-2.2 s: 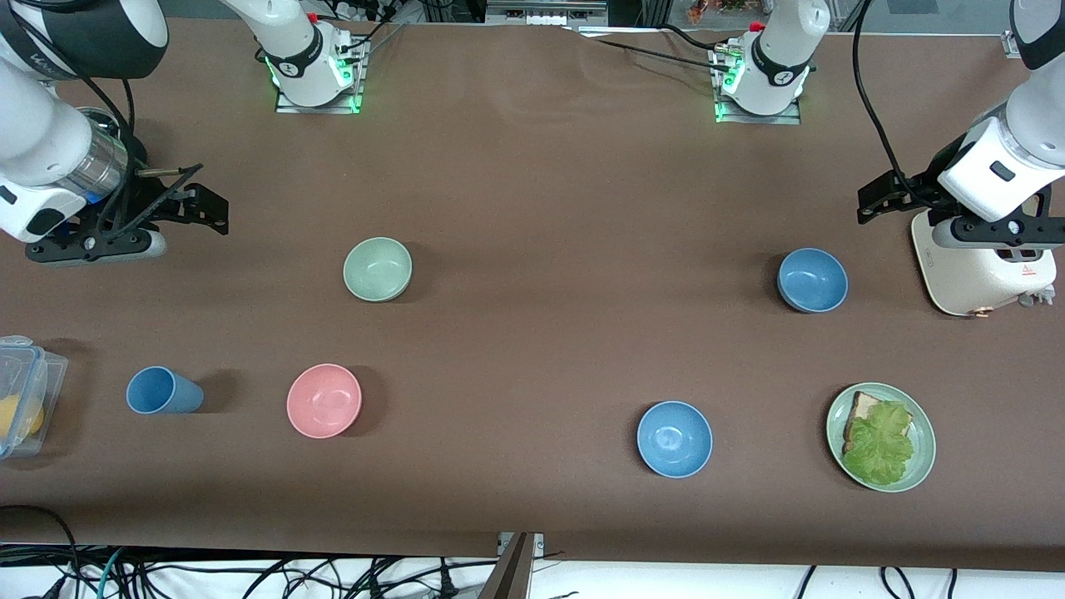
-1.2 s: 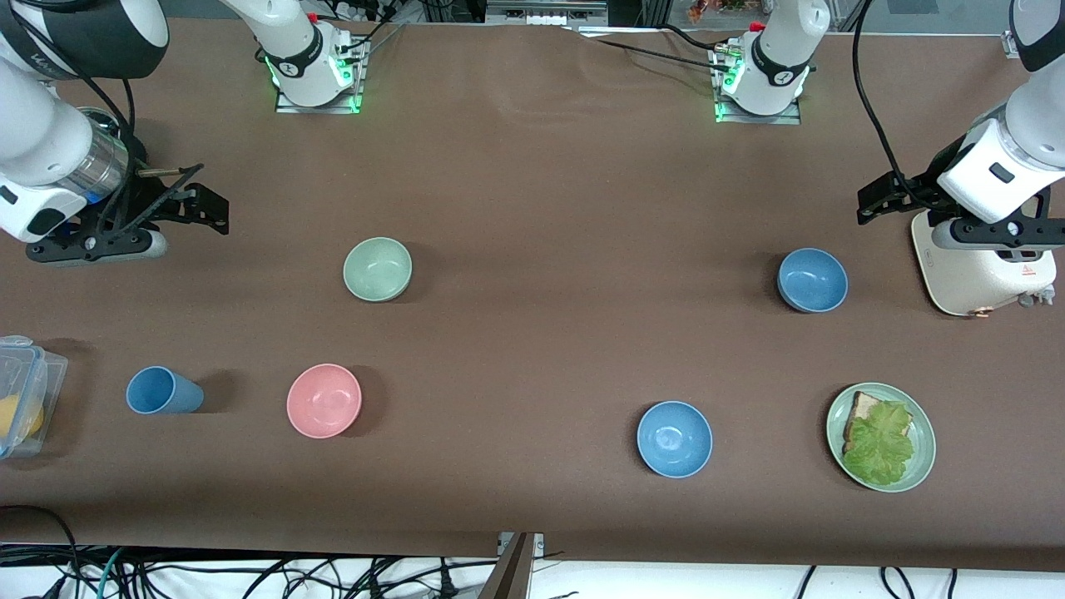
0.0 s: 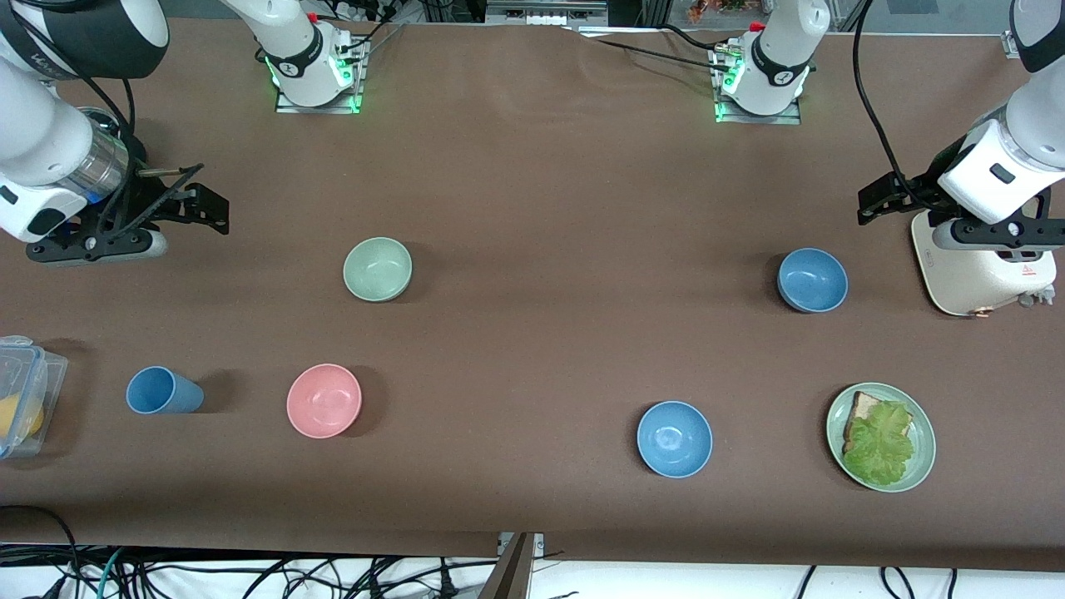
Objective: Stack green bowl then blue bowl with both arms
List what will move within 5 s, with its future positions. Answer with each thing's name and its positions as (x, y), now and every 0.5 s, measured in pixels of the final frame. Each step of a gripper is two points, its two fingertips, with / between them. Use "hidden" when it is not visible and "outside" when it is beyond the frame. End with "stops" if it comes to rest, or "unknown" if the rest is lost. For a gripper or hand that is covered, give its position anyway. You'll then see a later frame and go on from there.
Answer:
green bowl: (378, 270) (378, 270) (378, 270) (378, 270) (378, 270) (378, 270) (378, 270) (390, 272) (410, 276) (523, 280) (559, 287)
robot's right gripper: (162, 236)/(224, 229) (162, 236)/(224, 229) (162, 236)/(224, 229) (162, 236)/(224, 229) (191, 238)/(249, 228) (286, 262)/(331, 253) (329, 268)/(369, 260) (352, 274)/(375, 271) (377, 277)/(379, 277) (496, 273)/(498, 274) (535, 286)/(539, 287)

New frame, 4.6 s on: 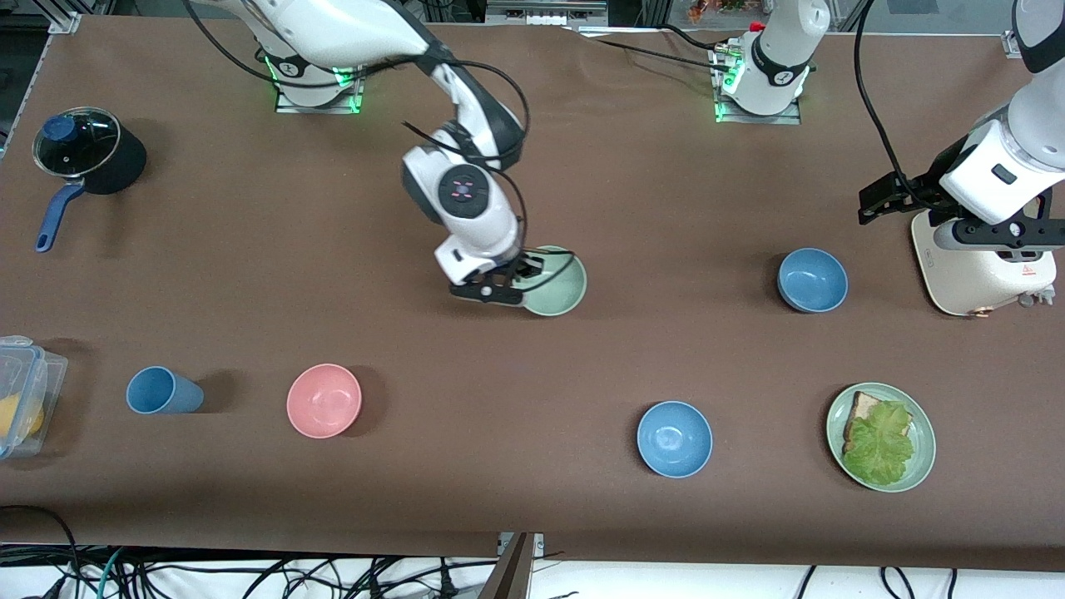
blue bowl: (812, 280) (812, 280) (812, 280) (812, 280) (812, 280) (812, 280) (814, 280) (814, 275) (744, 270) (646, 267) (575, 286)
robot's left gripper: (863, 217)/(927, 218) (862, 217)/(926, 218) (862, 226)/(924, 228) (893, 255)/(945, 264) (837, 276)/(879, 294) (828, 287)/(863, 311) (833, 295)/(844, 303) (838, 296)/(840, 297) (803, 286)/(805, 287) (678, 270)/(681, 271) (603, 292)/(605, 292)
robot's right gripper: (516, 275)/(518, 275) (532, 287)/(542, 289) (479, 296)/(522, 307) (311, 284)/(367, 289) (222, 234)/(281, 235) (191, 233)/(250, 233) stops

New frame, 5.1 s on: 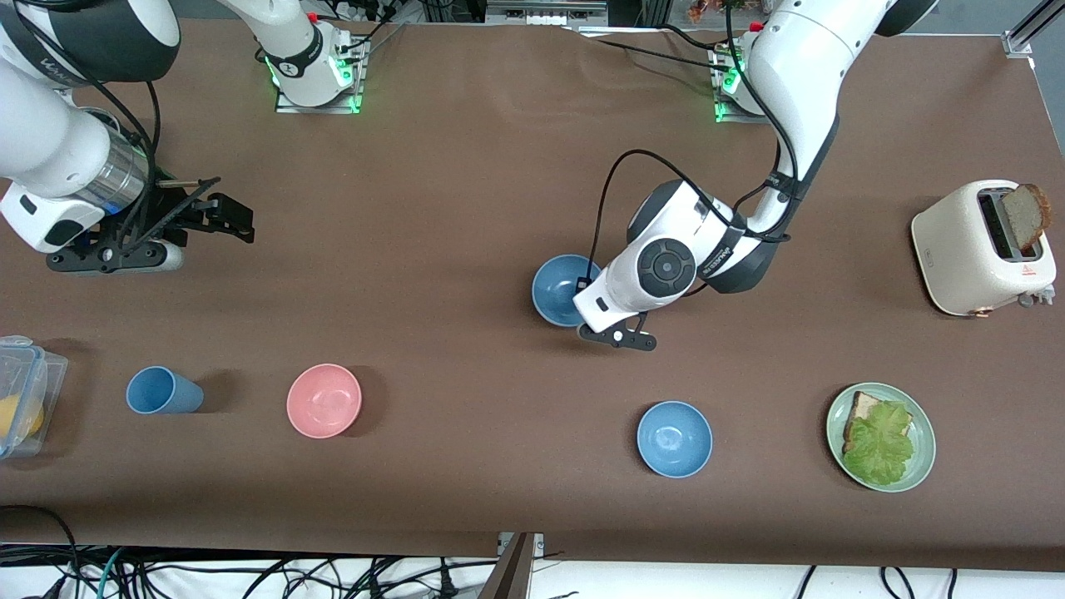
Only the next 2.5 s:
robot's left gripper: (601, 295)/(603, 295) (595, 293)/(597, 293) (589, 291)/(600, 293) (582, 292)/(623, 302) (662, 282)/(718, 288) (787, 252)/(851, 250)

